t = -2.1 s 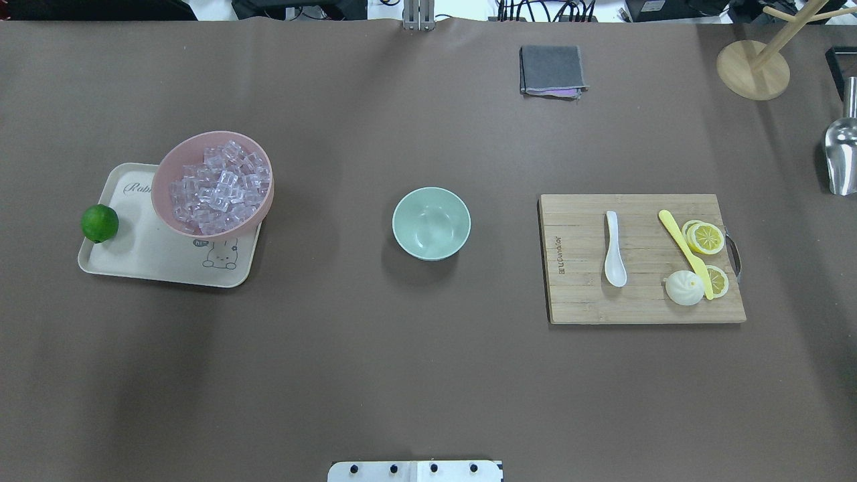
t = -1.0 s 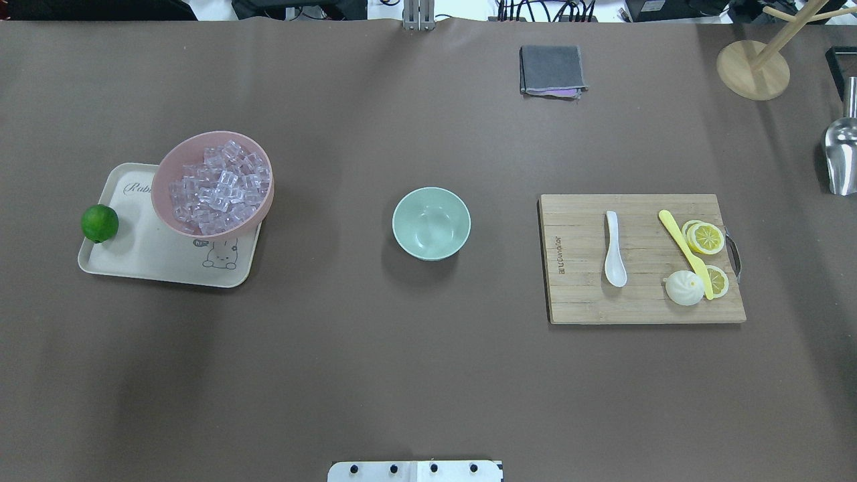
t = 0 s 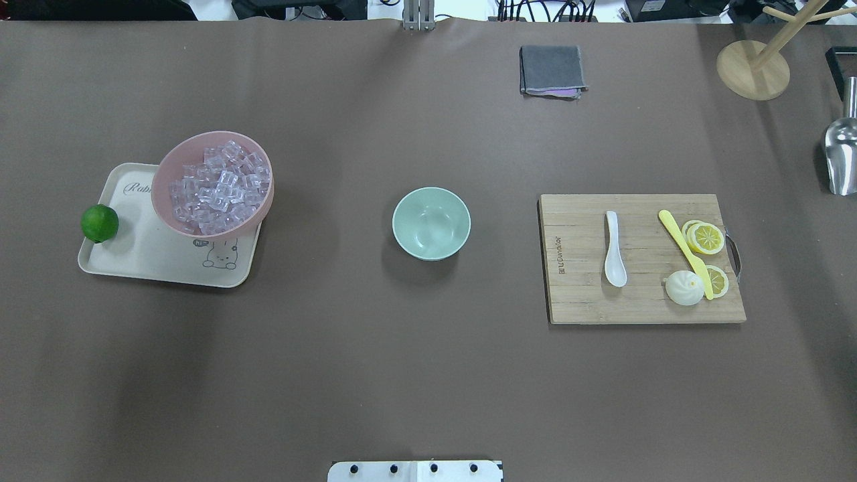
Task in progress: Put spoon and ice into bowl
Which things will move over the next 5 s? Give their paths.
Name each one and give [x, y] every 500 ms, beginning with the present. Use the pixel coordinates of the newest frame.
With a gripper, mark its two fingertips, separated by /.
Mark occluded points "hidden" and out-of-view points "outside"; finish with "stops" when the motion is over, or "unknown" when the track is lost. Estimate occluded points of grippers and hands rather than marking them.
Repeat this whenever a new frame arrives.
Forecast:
robot's left gripper: outside outside outside outside outside outside/[40, 111] [99, 103]/[141, 110] [181, 144]/[223, 157] [198, 154]/[239, 166] [209, 160]/[235, 168] [213, 166]/[236, 174]
robot's right gripper: outside outside outside outside outside outside outside [851, 167]/outside [830, 151]/outside [822, 152]/outside [821, 152]/outside

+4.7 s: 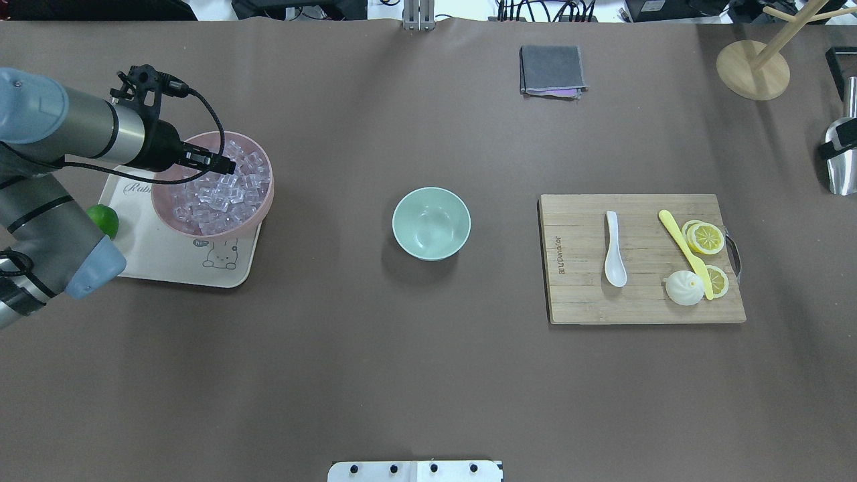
clear ice cube: [228, 193] [228, 193] [228, 193] [228, 193] [228, 193] [228, 193] [227, 187] [222, 176] [241, 142] [277, 130] [317, 143]
robot's left gripper: [211, 162]/[234, 169] [214, 170]/[236, 177] [213, 178]/[226, 182] [214, 181]/[231, 187] [215, 186]/[231, 191] [223, 187]/[232, 190] [222, 184]/[231, 188] [213, 162]/[222, 166] [230, 133]/[240, 134] [264, 117]/[275, 116] [314, 137]/[325, 136]
robot's right gripper: [822, 152]/outside [821, 151]/outside [821, 150]/outside [821, 151]/outside [821, 151]/outside [821, 152]/outside [821, 151]/outside [796, 151]/[843, 153] [700, 166]/[750, 171] [628, 206]/[678, 208] [604, 229]/[652, 227]

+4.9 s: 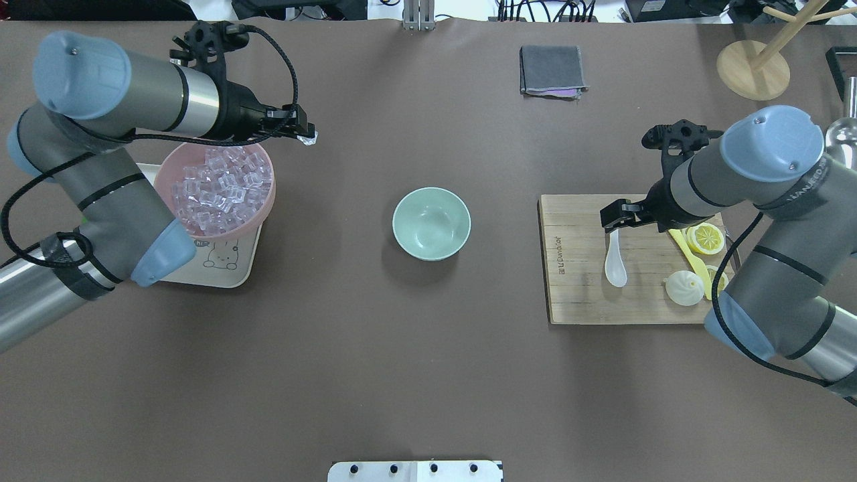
white ceramic spoon: [615, 252] [615, 252] [615, 252] [615, 252] [616, 253] [613, 251] [605, 243] [594, 231] [572, 221] [523, 215] [473, 209]
clear ice cube: [308, 138] [338, 154] [351, 168] [361, 180] [363, 183] [364, 183] [380, 191] [407, 206] [427, 217] [426, 221] [424, 225]
robot's left gripper: [302, 131]/[312, 130] [335, 149]/[346, 148] [351, 170]/[363, 169] [355, 177]/[367, 177] [355, 178]/[366, 178] [356, 178]/[367, 178] [369, 189]/[380, 189] [408, 209]/[419, 209] [417, 197]/[428, 198] [396, 189]/[433, 190] [297, 132]/[347, 142]
robot's right gripper: [608, 227]/[657, 225] [603, 231]/[647, 229] [598, 228]/[639, 227] [602, 229]/[637, 228] [604, 232]/[627, 231] [605, 234]/[614, 234] [587, 217]/[596, 217] [576, 199]/[585, 199] [559, 195]/[568, 195] [519, 197]/[528, 198] [466, 182]/[475, 184]

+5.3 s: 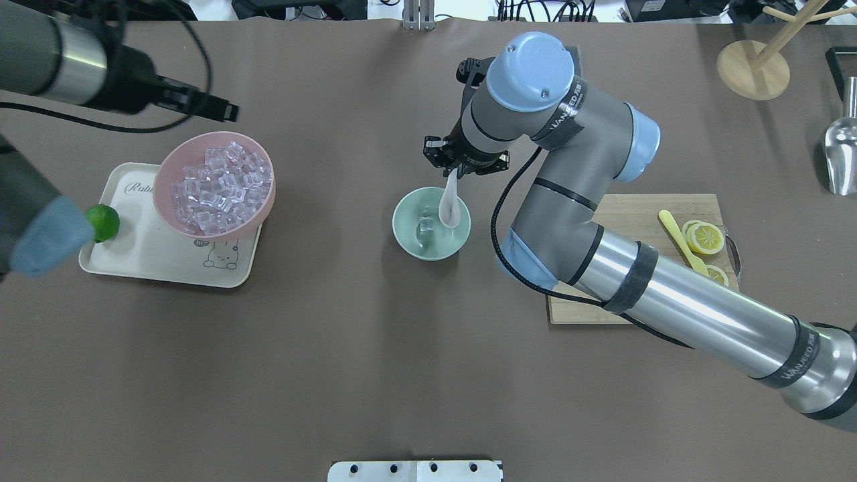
white ceramic spoon: [450, 199] [429, 214] stops
robot's left gripper: [188, 97]/[235, 114] [30, 74]/[75, 94] [1, 72]/[46, 92] outside outside outside outside outside outside outside outside
robot's right gripper: [446, 174]/[455, 176] [426, 191]/[435, 192] [409, 182]/[436, 187] [471, 155]/[522, 160] [660, 154]/[711, 148] [790, 157]/[845, 148] outside outside outside stops

